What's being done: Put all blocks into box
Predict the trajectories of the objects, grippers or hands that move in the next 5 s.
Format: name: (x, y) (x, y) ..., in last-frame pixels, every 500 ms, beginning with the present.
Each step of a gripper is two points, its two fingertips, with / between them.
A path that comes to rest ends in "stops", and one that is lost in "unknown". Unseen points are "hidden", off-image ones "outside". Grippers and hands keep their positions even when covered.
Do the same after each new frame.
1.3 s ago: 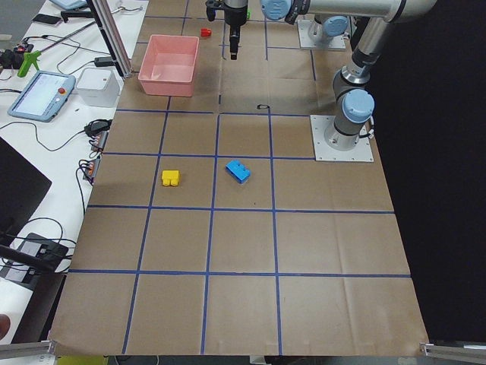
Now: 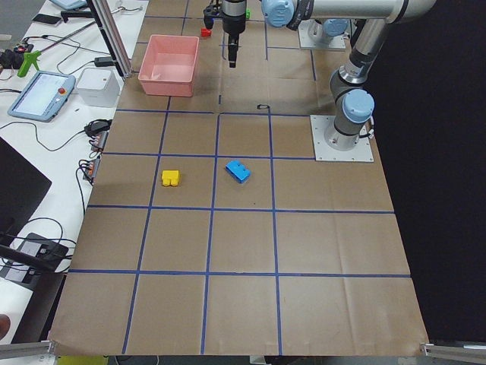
blue toy block: (238, 171) (238, 171) (238, 171) (238, 171) (238, 171) (238, 171) (238, 171) (238, 171) (238, 171) (233, 169) (227, 168)
robot's left gripper: (233, 68)/(234, 53) (231, 108)/(233, 89) (238, 146)/(246, 125) (227, 137)/(246, 123) (224, 147)/(243, 136) (222, 163)/(239, 152) (228, 172)/(243, 160) (233, 175)/(247, 163) (233, 175)/(245, 164) stops
robot's right gripper: outside outside outside outside outside (242, 10)/(242, 1) (241, 14)/(241, 5) (241, 16)/(241, 7) (243, 18)/(243, 10) (243, 16)/(242, 10) outside

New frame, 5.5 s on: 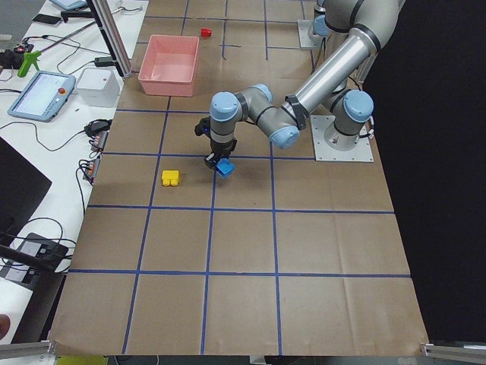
blue toy block: (221, 166) (205, 135) (189, 105) (174, 74) (178, 59) (179, 59) (180, 68) (180, 76) stops
robot's left gripper: (215, 169)/(225, 160) (194, 145)/(201, 133) (176, 118)/(181, 106) (172, 82)/(173, 72) (178, 66)/(178, 57) (175, 55)/(174, 46) (170, 62)/(170, 53) (168, 52)/(167, 38) (164, 53)/(165, 37) (167, 87)/(170, 69) (160, 136)/(164, 116)
robot's right gripper: outside (170, 20)/(166, 15) (164, 46)/(161, 41) (166, 44)/(161, 36) (173, 16)/(169, 5) (185, 15)/(182, 4) (201, 27)/(199, 16) (207, 34)/(206, 24) (205, 36)/(205, 26) (205, 38)/(204, 30) (206, 37)/(206, 33)

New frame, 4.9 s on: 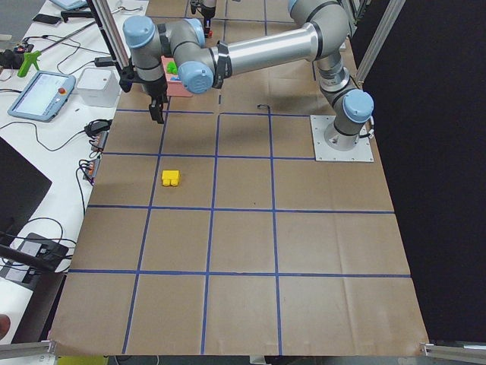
yellow toy block: (171, 178) (171, 178) (171, 178) (171, 178) (171, 178) (171, 178) (169, 177) (163, 151) (156, 108) (163, 83) (170, 58)
red toy block: (206, 33) (195, 33) (184, 33) (175, 38) (167, 55) (159, 72) (159, 72) hidden hidden hidden (159, 72)
robot's left gripper: (162, 122)/(166, 103) (159, 162)/(162, 142) (161, 180)/(163, 161) (171, 186)/(172, 167) (175, 188)/(176, 169) (173, 187)/(174, 172) (172, 186)/(173, 174) (164, 171)/(167, 158) (156, 117)/(160, 105) (169, 67)/(170, 57) (173, 64)/(173, 55)
robot's right gripper: (206, 38)/(206, 34) (198, 22)/(198, 18) (186, 13)/(186, 11) (173, 45)/(173, 42) (165, 48)/(164, 44) (163, 42)/(163, 34) (177, 9)/outside outside outside outside outside

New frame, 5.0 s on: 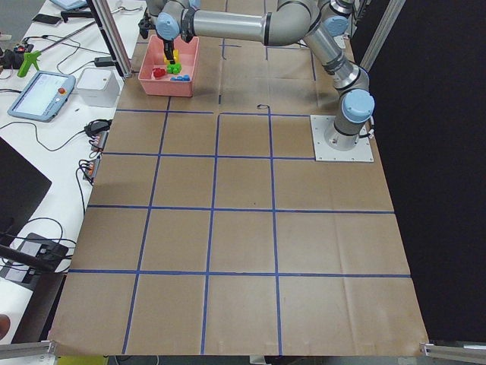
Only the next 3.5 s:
yellow toy block: (171, 56) (169, 65) (168, 73) stops
robot's left gripper: (173, 65)/(173, 56) (169, 72)/(170, 60) (170, 56)/(172, 43) (185, 52)/(190, 38) (215, 59)/(221, 44) (220, 58)/(224, 43) stops

